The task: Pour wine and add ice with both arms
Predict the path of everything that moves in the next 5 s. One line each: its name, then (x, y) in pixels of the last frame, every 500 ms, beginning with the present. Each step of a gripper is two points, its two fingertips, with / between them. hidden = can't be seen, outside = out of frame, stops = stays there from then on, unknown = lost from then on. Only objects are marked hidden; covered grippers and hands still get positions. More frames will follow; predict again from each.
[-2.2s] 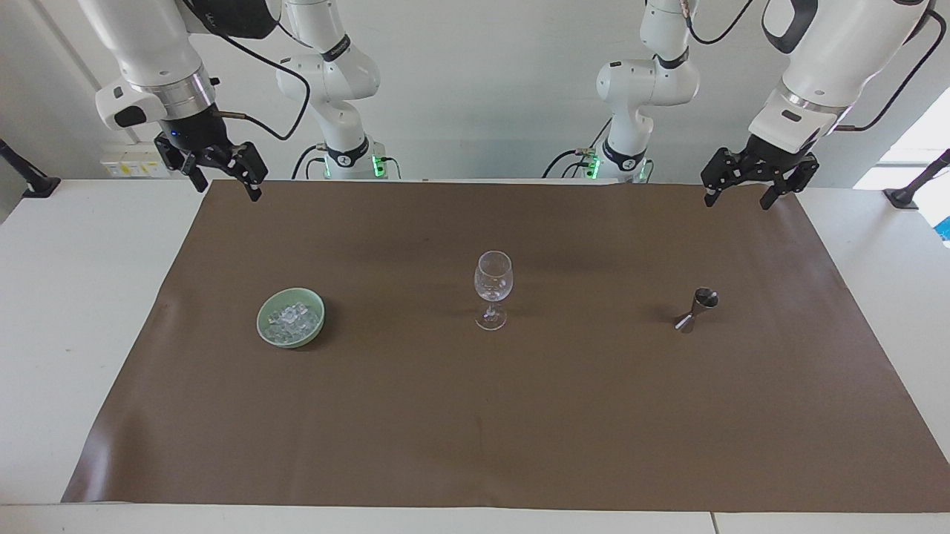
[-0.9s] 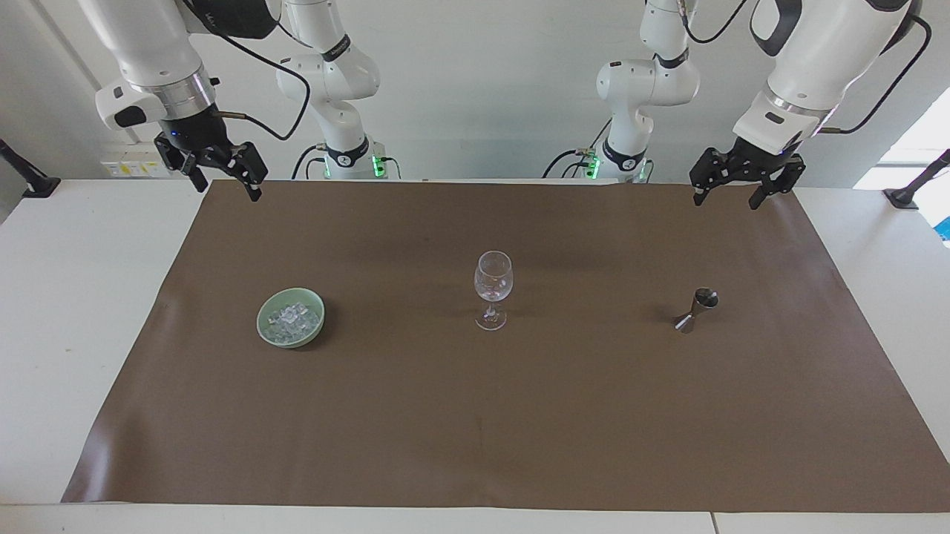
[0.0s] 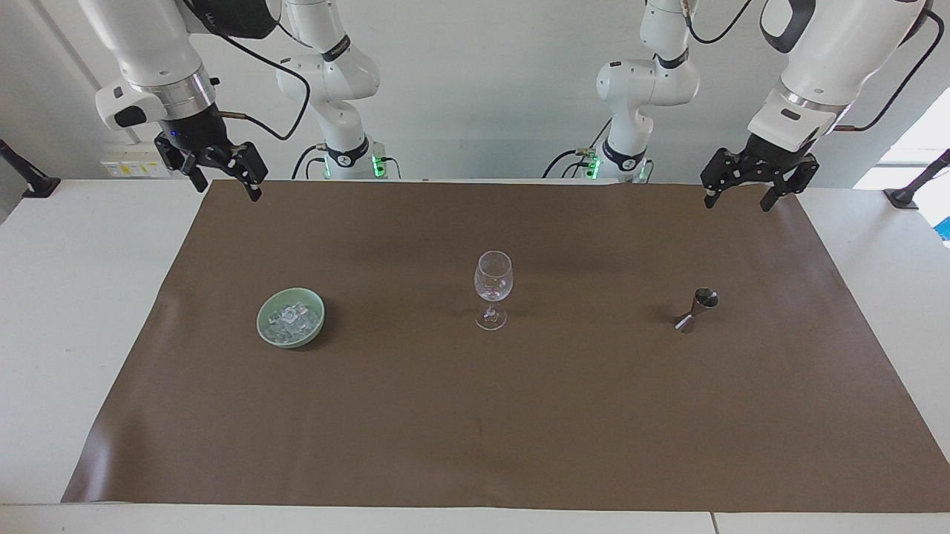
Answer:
robot's left gripper: (712, 204)/(764, 207) (720, 223)/(772, 224) (725, 227)/(777, 228) (745, 248)/(795, 246) (758, 270)/(801, 266) (758, 276)/(800, 272) (758, 275)/(793, 268) (749, 287)/(768, 268) (755, 309)/(754, 277) (761, 314)/(750, 279) (753, 318)/(737, 283)

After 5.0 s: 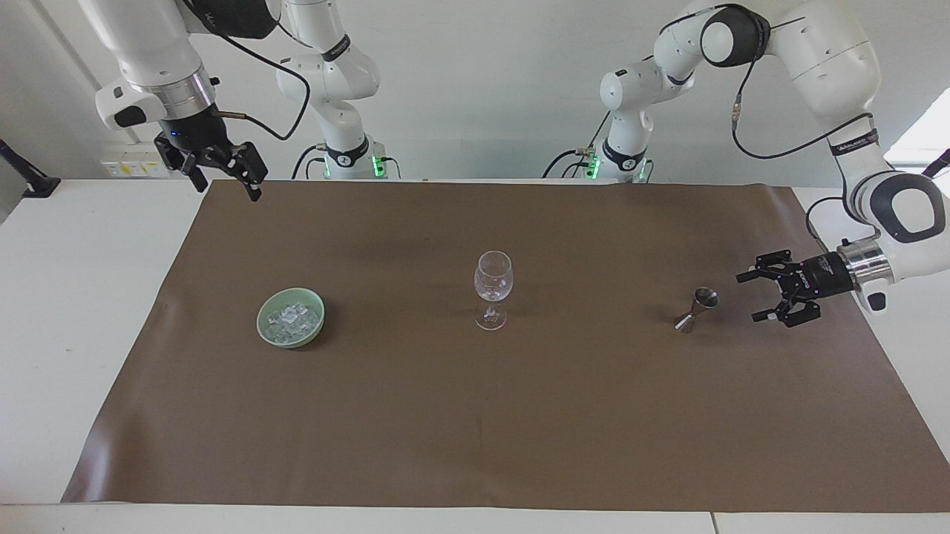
robot's left gripper: (752, 319)/(736, 283) (740, 323)/(720, 288) (732, 324)/(709, 289) (720, 324)/(697, 293) (705, 322)/(685, 297) (703, 321)/(682, 298) (703, 321)/(683, 299) stops

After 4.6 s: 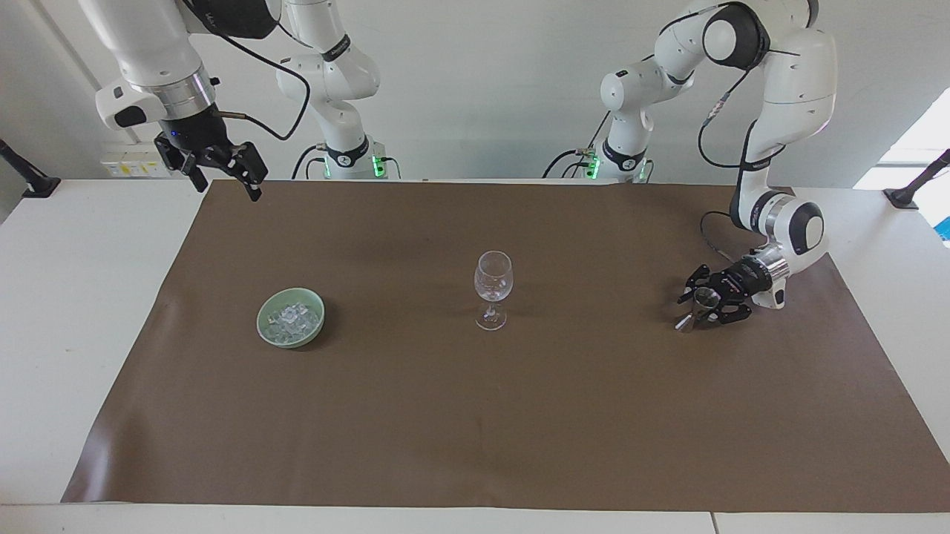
steel jigger: (696, 310) (693, 307) (694, 306) (696, 303) (680, 292) (648, 280) (620, 266) (593, 256) (564, 253) (538, 252) (533, 253)
robot's left gripper: (700, 321)/(683, 303) (695, 317)/(687, 308) (695, 316)/(689, 309) (696, 312)/(690, 305) (675, 302)/(670, 294) (648, 292)/(643, 284) (616, 282)/(612, 273) (597, 269)/(592, 260) (564, 267)/(559, 259) (539, 265)/(536, 257) (530, 268)/(528, 261)

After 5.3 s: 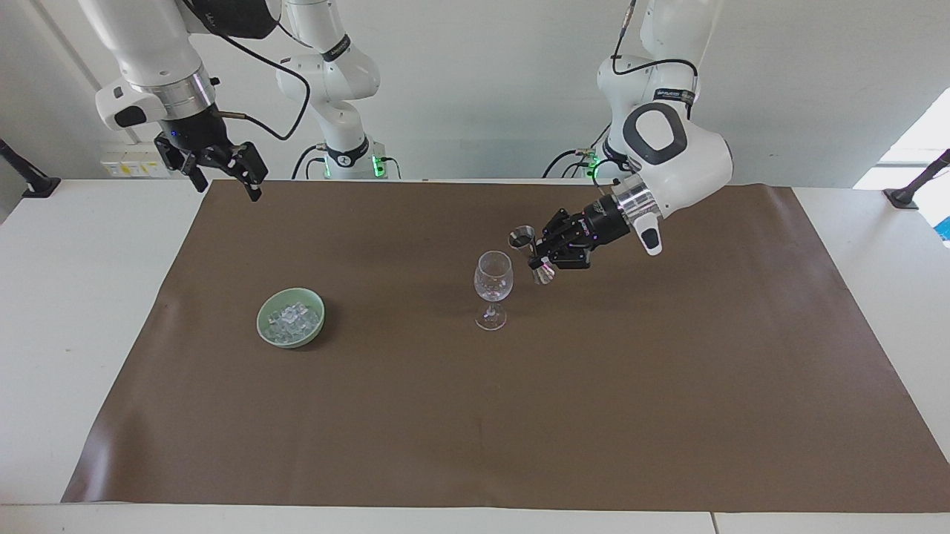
steel jigger: (531, 254) (530, 264) (531, 270) (528, 273) (529, 273) (530, 272) (531, 271) (531, 268) (531, 264) (524, 259) (522, 257)

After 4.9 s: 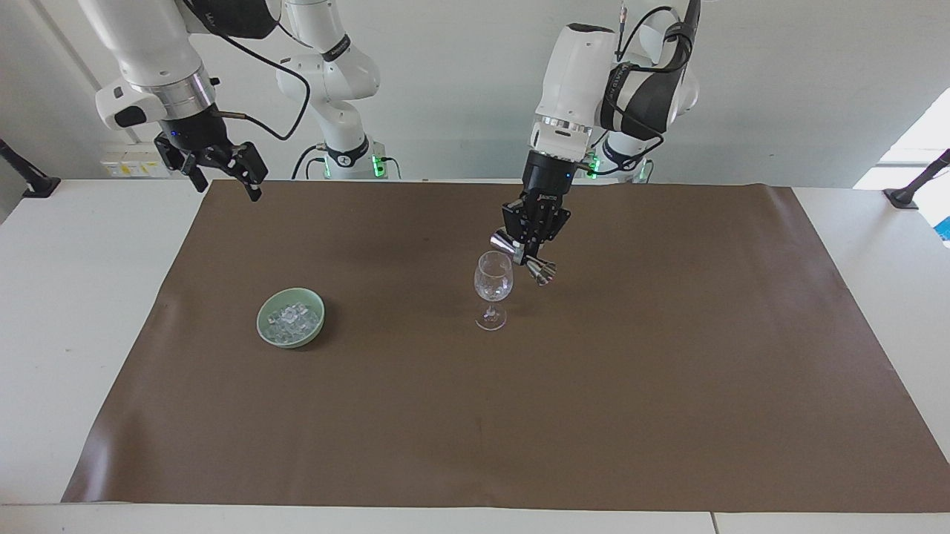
steel jigger: (522, 257) (521, 257) (515, 258) (526, 262) (551, 272) (627, 280) (658, 278) (677, 284) (704, 294) (716, 301) (725, 304)
robot's left gripper: (520, 263)/(528, 263) (518, 261)/(526, 261) (515, 265)/(521, 264) (540, 277)/(544, 274) (585, 287)/(586, 282) (634, 291)/(632, 284) (659, 290)/(656, 283) (676, 294)/(670, 287) (707, 304)/(700, 296) (716, 312)/(709, 304) (727, 318)/(719, 311)
robot's right gripper: (204, 188)/(255, 197) (204, 188)/(255, 197) (207, 190)/(258, 196) (208, 192)/(260, 196) (210, 195)/(262, 197) (210, 207)/(262, 209) (214, 233)/(266, 234) (223, 252)/(272, 254) (226, 255)/(275, 255) stops

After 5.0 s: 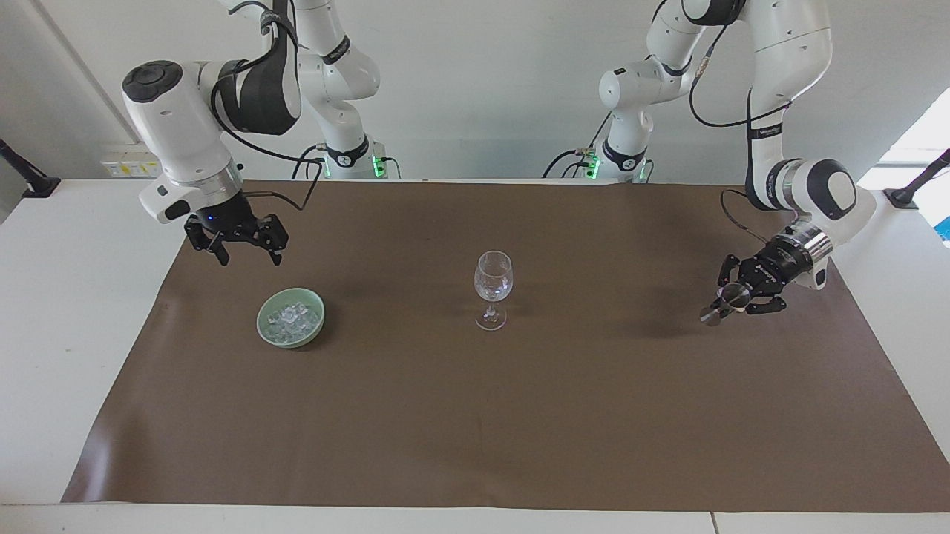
steel jigger: (726, 304) (727, 306) (716, 308) (703, 308) (699, 312) stops
robot's left gripper: (727, 319)/(719, 311) (723, 323)/(715, 315) (710, 320)/(703, 313) (704, 320)/(696, 314) (701, 324)/(693, 318) (698, 324)/(690, 318) (694, 326)/(687, 320) (698, 328)/(685, 318) (715, 333)/(679, 305) (716, 330)/(680, 302) (717, 316)/(683, 288)
robot's right gripper: (227, 262)/(276, 262) (227, 262)/(276, 262) (227, 262)/(276, 262) (227, 262)/(276, 262) (229, 270)/(278, 270) (240, 299)/(288, 298) (260, 313)/(304, 312) (265, 315)/(308, 314) (272, 316)/(301, 316) (274, 316)/(296, 316) (280, 317)/(291, 317)

